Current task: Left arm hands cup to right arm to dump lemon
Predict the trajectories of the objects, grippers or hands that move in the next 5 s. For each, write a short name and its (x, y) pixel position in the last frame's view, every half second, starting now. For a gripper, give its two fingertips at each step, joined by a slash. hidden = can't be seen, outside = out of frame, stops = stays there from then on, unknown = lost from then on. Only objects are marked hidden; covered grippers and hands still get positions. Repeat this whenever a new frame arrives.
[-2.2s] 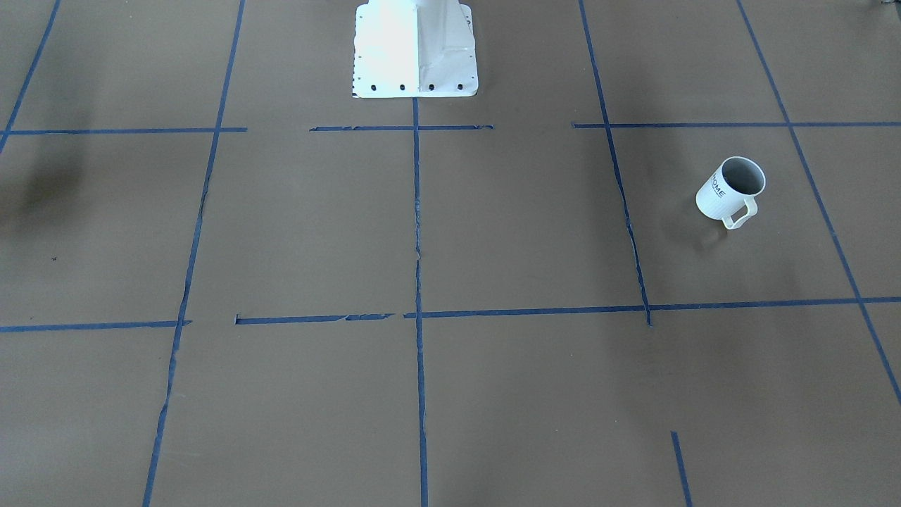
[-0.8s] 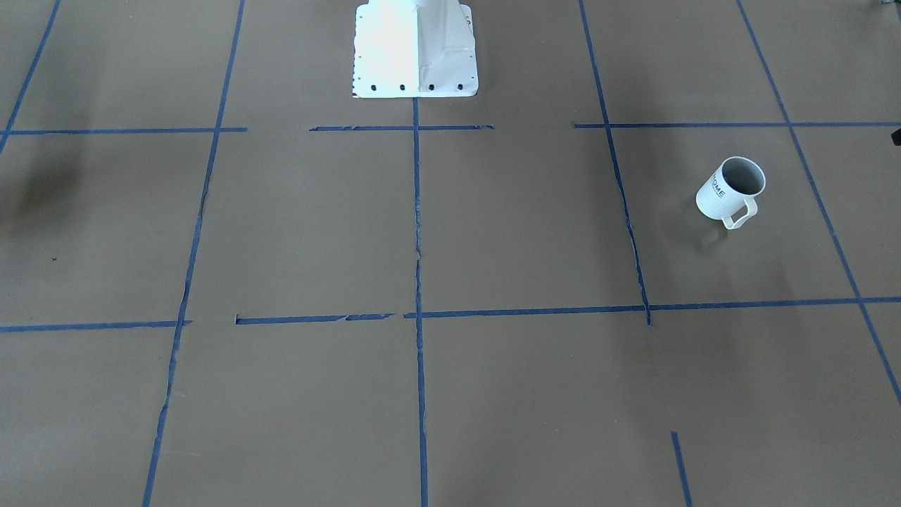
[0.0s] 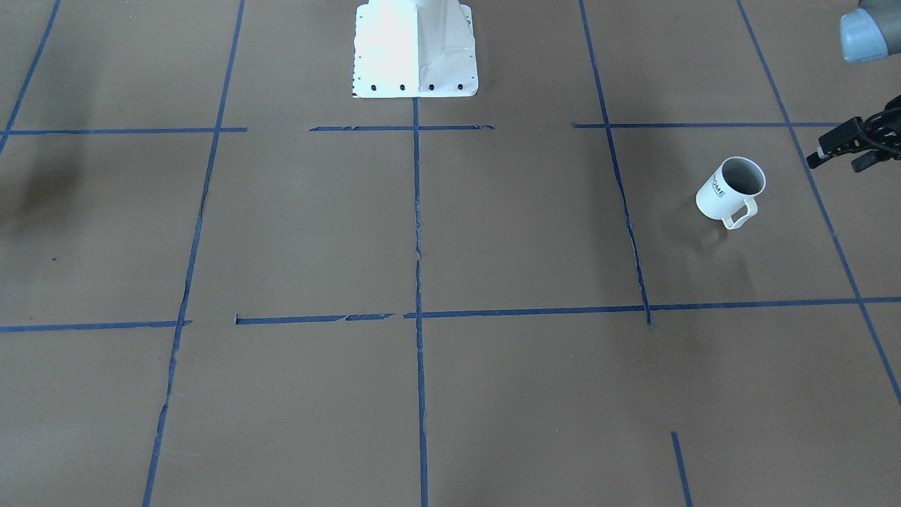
white mug: (731, 192) (731, 192) (731, 192) (731, 192) (699, 198) (617, 215) (506, 228) (415, 236) (391, 231) (378, 213) (365, 195)
yellow-green lemon: hidden hidden hidden hidden hidden hidden hidden (414, 237) (390, 230) (377, 212) (364, 195)
robot's left gripper: (832, 172)/(792, 171) (796, 173)/(756, 174) (778, 175)/(738, 175) (762, 178)/(734, 179) (718, 192)/(716, 193) (629, 211)/(627, 212) (506, 208)/(504, 209) (431, 226)/(428, 227) (405, 219)/(402, 220) (395, 209)/(393, 210) (381, 186)/(378, 187)
robot's right gripper: outside outside outside outside outside outside (82, 194)/(5, 227) (181, 193)/(107, 224) (292, 166)/(231, 193) (354, 131)/(301, 154) (361, 132)/(308, 154)

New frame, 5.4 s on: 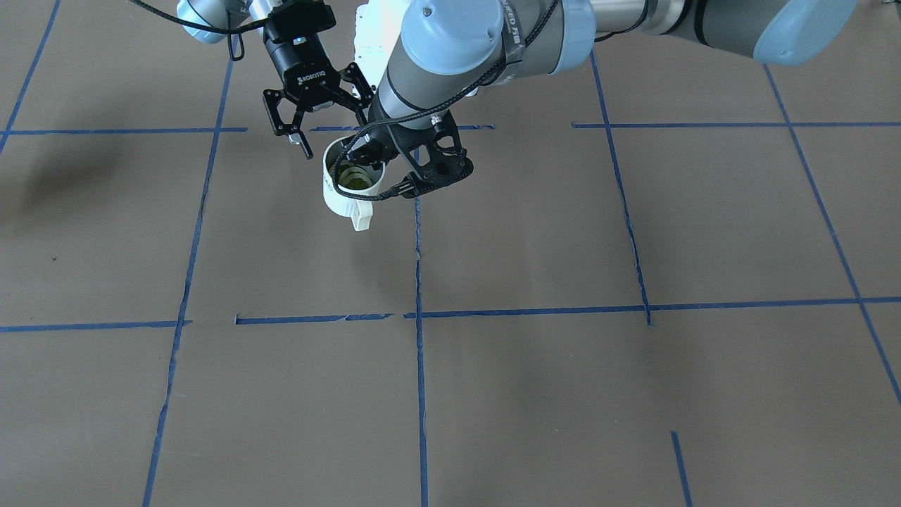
white mug: (353, 180) (346, 167) (339, 154) (336, 146) (313, 141) (260, 139) (207, 137) (149, 145) (80, 174) (18, 200) hidden
yellow-green lemon: (353, 180) (346, 167) (339, 154) (336, 146) (313, 141) (261, 138) (208, 135) (173, 132) hidden hidden hidden
robot's left gripper: (370, 170)/(368, 171) (365, 158)/(363, 158) (357, 142)/(355, 143) (354, 135)/(352, 135) (354, 121)/(342, 124) (379, 100)/(324, 109) (401, 107)/(342, 117) (409, 112)/(352, 124) (415, 118)/(358, 130) stops
robot's right gripper: (367, 137)/(314, 158) (366, 138)/(312, 158) (366, 140)/(311, 160) (364, 143)/(310, 162) (359, 152)/(310, 168) (346, 157)/(295, 171) (285, 148)/(230, 164) (187, 147)/(135, 167) (120, 171)/(71, 192) (37, 201)/outside outside

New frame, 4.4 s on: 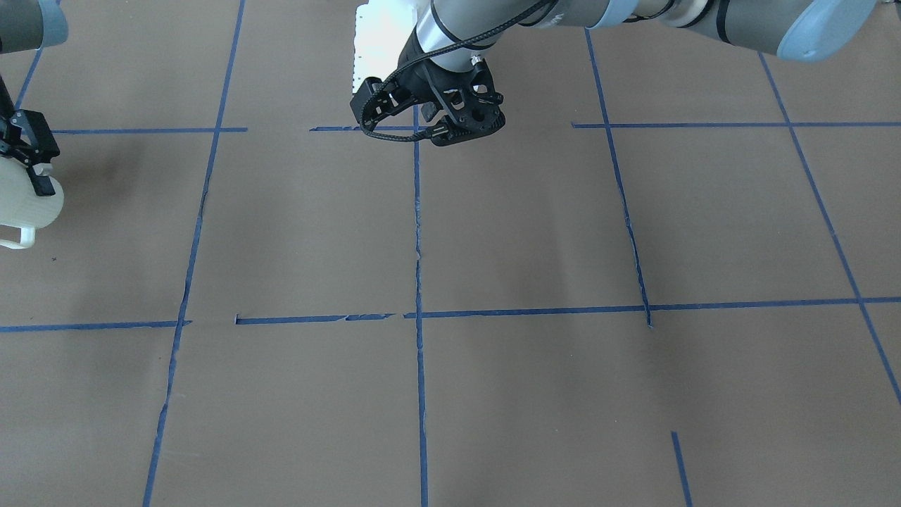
robot's left gripper: (416, 122)/(360, 134) (417, 122)/(360, 134) (417, 123)/(361, 135) (416, 121)/(360, 132) (419, 120)/(362, 132) (431, 125)/(376, 138) (434, 127)/(379, 140) (434, 128)/(380, 140) stops
robot's right gripper: (47, 200)/outside outside outside outside outside outside outside outside outside outside outside

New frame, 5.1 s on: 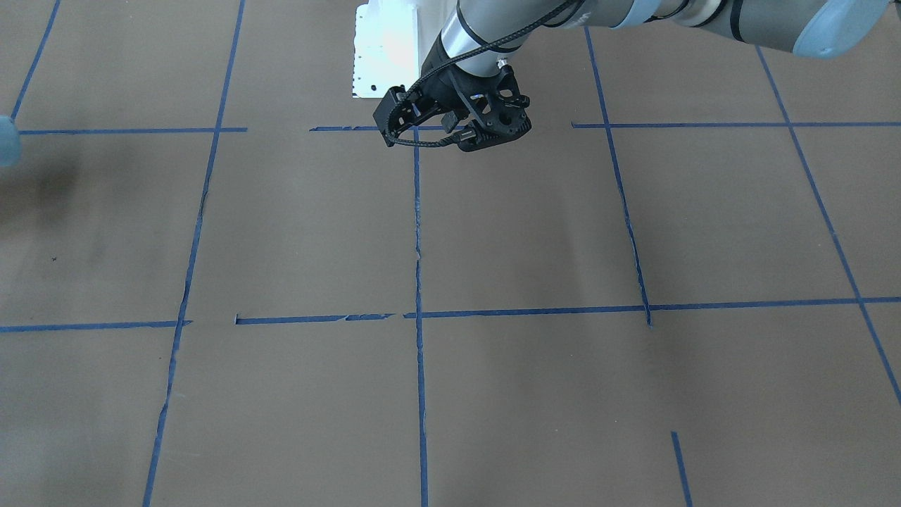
white mug: hidden hidden (255, 215) (318, 183) (349, 168) (365, 162) (369, 159) (370, 156) (371, 155) (373, 152) (376, 144)
robot's left gripper: (435, 133)/(380, 146) (431, 133)/(375, 145) (443, 144)/(386, 155) (455, 147)/(396, 157) (440, 143)/(381, 153) (426, 136)/(366, 142) (423, 139)/(368, 144) (416, 141)/(372, 145) (411, 143)/(374, 146) (394, 145)/(390, 146) (398, 138)/(395, 138)
robot's right gripper: outside/(11, 324) (158, 286)/(133, 302) (306, 214)/(253, 232) (359, 186)/(306, 200) (387, 181)/(333, 190) (394, 175)/(342, 181) (397, 169)/(344, 174) (397, 168)/(344, 173) (397, 167)/(345, 173) stops

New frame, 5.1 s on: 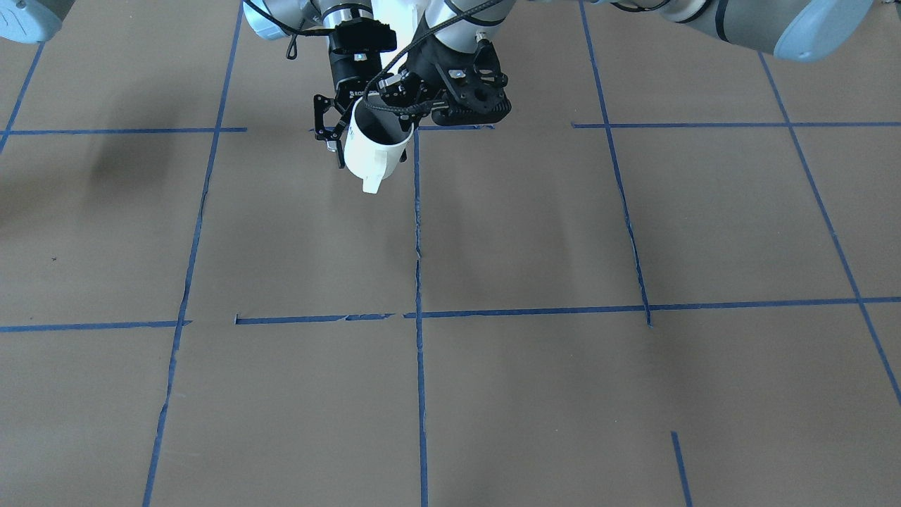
white mug: (377, 142) (459, 145) (543, 149) (662, 169) (723, 202) (736, 208) stops
robot's left gripper: (400, 131)/(398, 132) (451, 126)/(448, 126) (568, 144)/(565, 143) (692, 165)/(690, 165) (760, 200)/(758, 200) (760, 195)/(758, 195) (763, 195)/(762, 195) (773, 198)/(758, 201) (861, 200)/(816, 199) outside/(899, 179) outside
robot's right gripper: (401, 161)/(345, 168) (400, 159)/(344, 166) (382, 154)/(325, 166) (346, 180)/(285, 197) (261, 210)/(196, 229) (207, 199)/(141, 218) (172, 190)/(106, 210) (145, 188)/(78, 208) (53, 190)/outside outside outside

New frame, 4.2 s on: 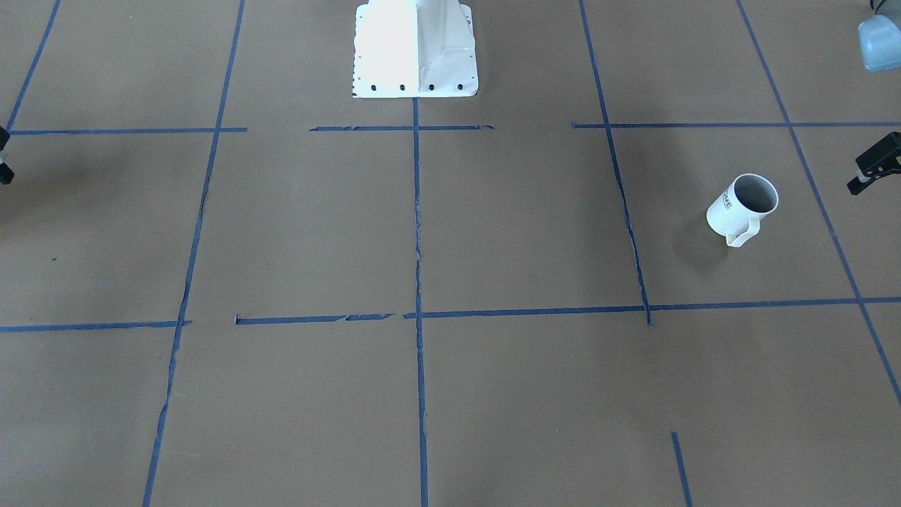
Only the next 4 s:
robot's left gripper: (895, 200)/(845, 195) outside outside outside outside outside outside stops
robot's right gripper: (14, 185)/outside outside outside outside outside outside outside outside outside

